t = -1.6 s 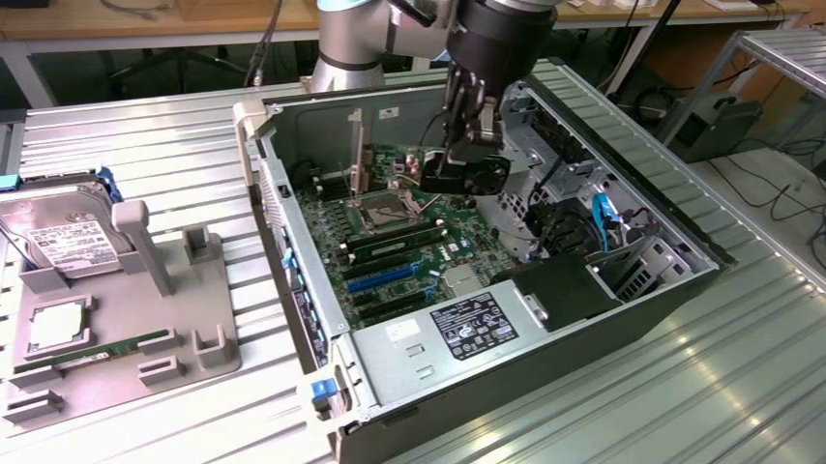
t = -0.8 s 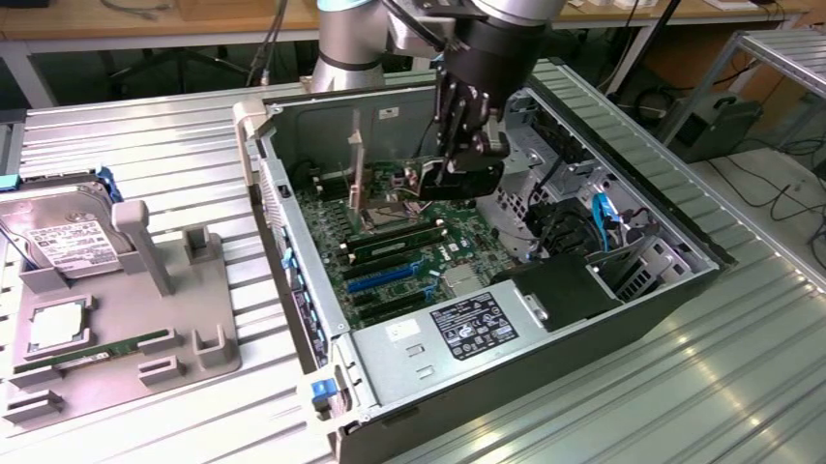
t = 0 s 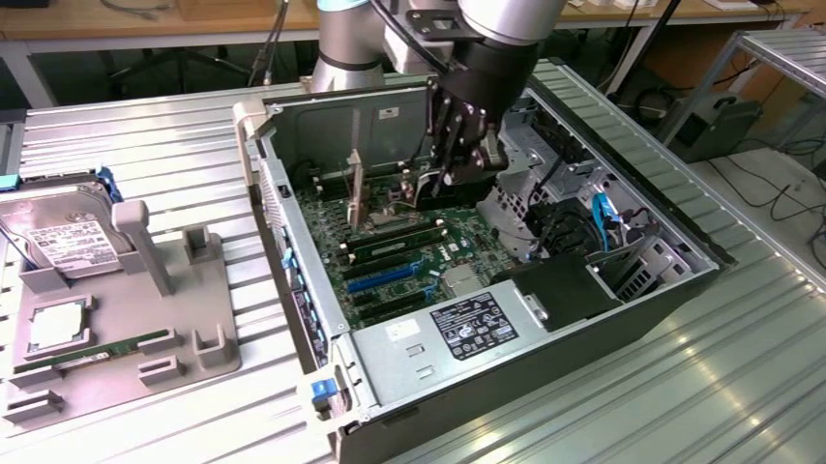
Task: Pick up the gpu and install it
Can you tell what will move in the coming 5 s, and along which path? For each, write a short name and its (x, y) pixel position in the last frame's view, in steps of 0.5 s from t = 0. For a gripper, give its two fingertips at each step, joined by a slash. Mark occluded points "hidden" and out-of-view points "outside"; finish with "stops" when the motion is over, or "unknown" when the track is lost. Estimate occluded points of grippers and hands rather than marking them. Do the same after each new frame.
graphics card: (425, 189) (411, 210) (399, 229) (390, 246) (381, 262) stops
gripper: (436, 182)/(442, 193) (430, 191)/(436, 202) (413, 218)/(419, 229) (399, 243)/(405, 254) (391, 254)/(397, 265) (384, 259)/(389, 271) (383, 247)/(393, 268) (385, 236)/(395, 256) (390, 246)/(390, 246) stops

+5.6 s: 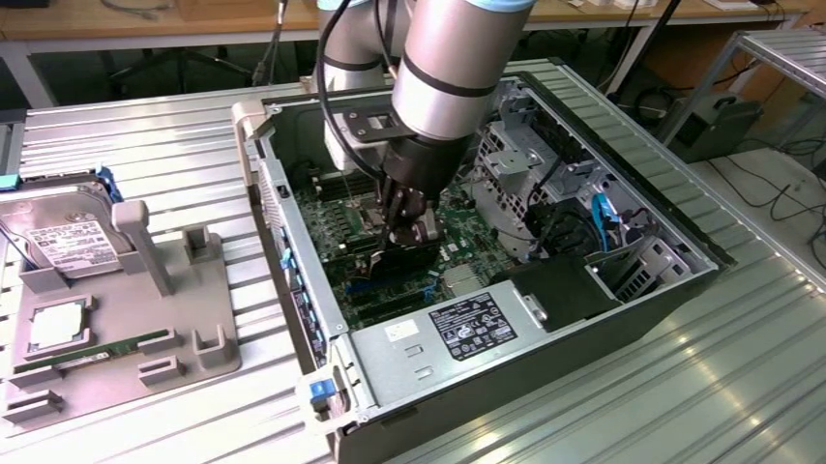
gripper: (390, 245)/(390, 246) (390, 241)/(390, 242) (385, 242)/(385, 242) (383, 247)/(383, 247) (380, 250)/(381, 250) (380, 248)/(381, 248) (378, 244)/(378, 244) (367, 249)/(367, 249) (364, 251)/(365, 251) (362, 253)/(363, 253) (361, 245)/(362, 246)

